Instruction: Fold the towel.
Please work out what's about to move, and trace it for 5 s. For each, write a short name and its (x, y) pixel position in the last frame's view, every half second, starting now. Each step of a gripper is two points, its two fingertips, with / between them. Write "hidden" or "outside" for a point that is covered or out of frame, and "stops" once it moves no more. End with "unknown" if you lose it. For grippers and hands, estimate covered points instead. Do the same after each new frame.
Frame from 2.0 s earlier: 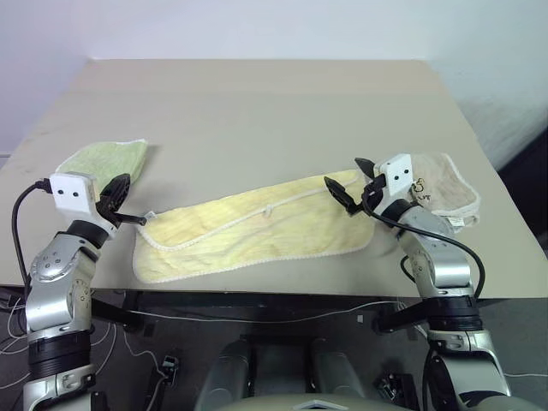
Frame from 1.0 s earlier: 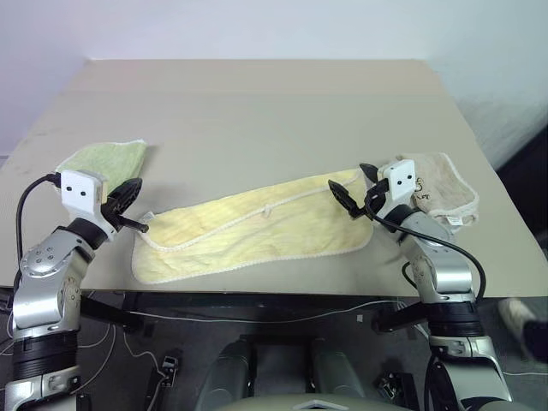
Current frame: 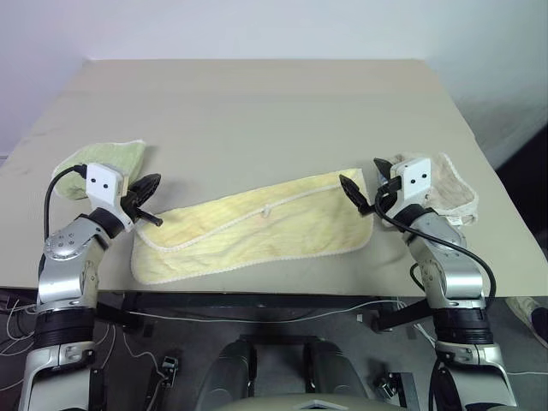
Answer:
left gripper: (158, 174)/(160, 176) (151, 184)/(162, 195) (150, 201)/(167, 229) (163, 225)/(159, 265) (164, 232)/(161, 264) (164, 241)/(160, 262) (166, 241)/(161, 265) (165, 242)/(162, 250) (166, 242)/(165, 247) stops
right gripper: (339, 175)/(373, 158) (335, 175)/(369, 159) (332, 177)/(364, 162) (325, 179)/(357, 165) (326, 184)/(358, 171) (324, 186)/(356, 174) (318, 188)/(349, 176) (318, 188)/(349, 176) (321, 186)/(354, 172) (327, 183)/(359, 166) (331, 180)/(364, 160)

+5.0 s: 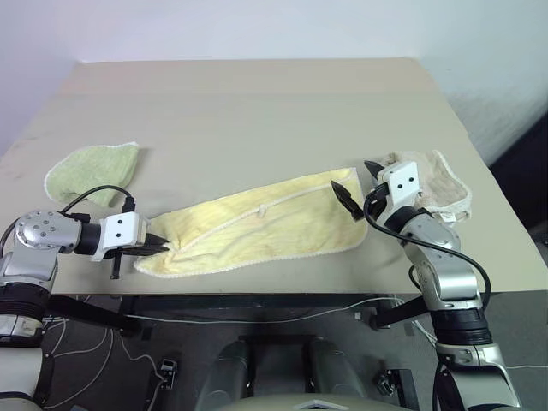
yellow towel: (254, 225) (254, 224) (253, 223) (253, 226) (253, 226) (253, 226) (253, 226) (253, 226) (255, 182) (258, 110) (253, 174)
left gripper: (169, 241)/(170, 248) (166, 235)/(167, 241) (164, 228)/(165, 233) (175, 232)/(177, 252) (172, 230)/(176, 238) (164, 237)/(168, 243) (163, 240)/(166, 245) (163, 239)/(168, 245) (150, 180)/(154, 187) (127, 84)/(131, 90) (125, 170)/(129, 175)
right gripper: (331, 180)/(364, 160) (330, 180)/(362, 160) (328, 181)/(360, 159) (325, 182)/(356, 161) (328, 185)/(360, 162) (347, 186)/(360, 153) (346, 183)/(351, 149) (343, 175)/(343, 164) (366, 129)/(366, 123) (406, 55)/(407, 48) (395, 178)/(397, 172)

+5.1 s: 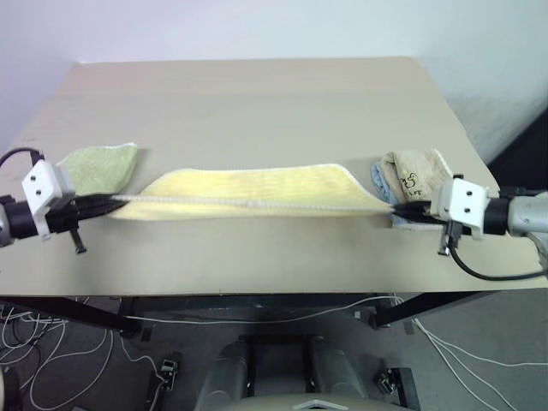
yellow towel: (252, 193) (250, 213) (247, 209) (248, 208) (248, 208) (248, 208) (248, 208) (246, 209) (247, 208) (236, 207) (226, 207)
left gripper: (126, 197)/(129, 201) (127, 225)/(130, 230) (142, 195)/(146, 199) (144, 181)/(156, 196) (135, 160)/(160, 191) (164, 174)/(184, 208) (215, 209)/(224, 247) (218, 210)/(229, 247) (219, 207)/(233, 242) (221, 204)/(237, 237) (221, 207)/(240, 238)
right gripper: (390, 212)/(392, 206) (384, 222)/(387, 217) (363, 187)/(365, 182) (358, 181)/(364, 164) (358, 182)/(374, 153) (350, 196)/(368, 192) (348, 202)/(362, 222) (345, 195)/(357, 219) (342, 204)/(349, 212) (302, 205)/(309, 204) (268, 208)/(275, 203)

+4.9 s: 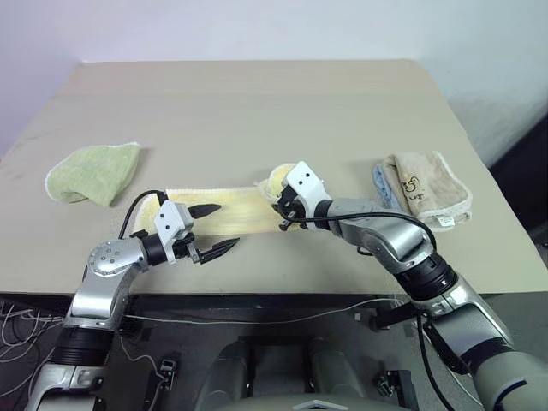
yellow towel: (226, 207) (224, 208) (224, 208) (225, 208) (226, 208) (227, 208) (224, 207) (219, 206) (198, 202) (241, 196) (248, 205)
left gripper: (222, 206)/(240, 238) (219, 207)/(239, 237) (205, 201)/(229, 226) (164, 204)/(193, 208) (132, 232)/(160, 219) (143, 228)/(155, 215) (149, 219)/(156, 208) (141, 215)/(145, 207) (114, 202)/(117, 197) (242, 182)/(248, 181) (277, 217)/(282, 218)
right gripper: (271, 205)/(278, 201) (257, 215)/(265, 205) (249, 214)/(262, 195) (262, 196)/(263, 193) (256, 187)/(258, 183) (256, 175)/(258, 171) (259, 174)/(261, 171) (263, 177)/(265, 174) (271, 179)/(273, 176) (301, 170)/(303, 166) (309, 173)/(312, 170)

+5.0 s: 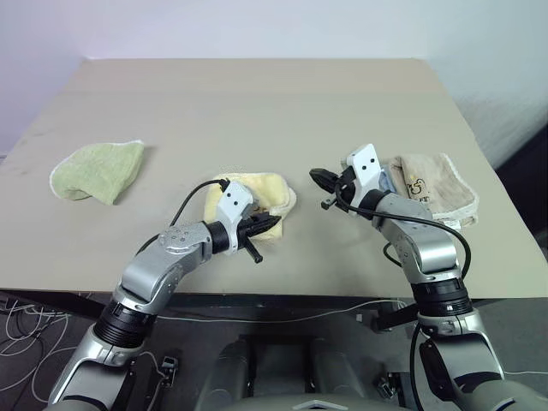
yellow towel: (248, 205) (249, 207) (249, 208) (249, 208) (249, 206) (255, 207) (262, 208) (267, 208) (254, 197) (89, 95) (77, 144)
left gripper: (277, 217)/(282, 218) (264, 213)/(267, 215) (250, 210)/(253, 212) (232, 203)/(235, 205) (184, 176)/(188, 174) (205, 197)/(212, 194) (227, 207)/(234, 204) (246, 215)/(251, 212) (231, 198)/(235, 195) (79, 97)/(81, 92) (76, 146)/(79, 141)
right gripper: (309, 173)/(312, 170) (291, 187)/(294, 184) (274, 201)/(275, 198) (265, 206)/(267, 202) (278, 185)/(280, 182) (279, 183)/(281, 180) (281, 184)/(282, 180) (283, 184)/(284, 181) stops

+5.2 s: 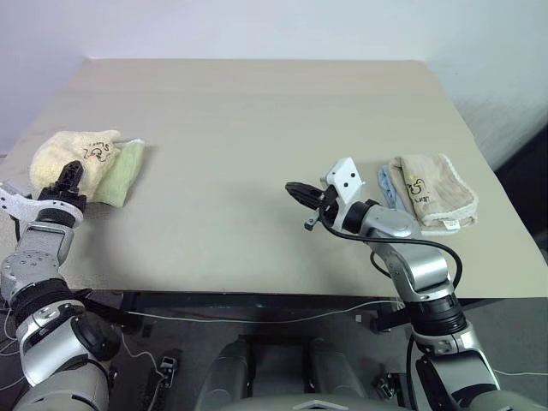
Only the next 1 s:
left gripper: (75, 166)/(78, 161) (98, 196)/(102, 190) (163, 186)/(187, 194)
right gripper: (285, 187)/(287, 183) (285, 187)/(287, 184) (309, 185)/(312, 182)

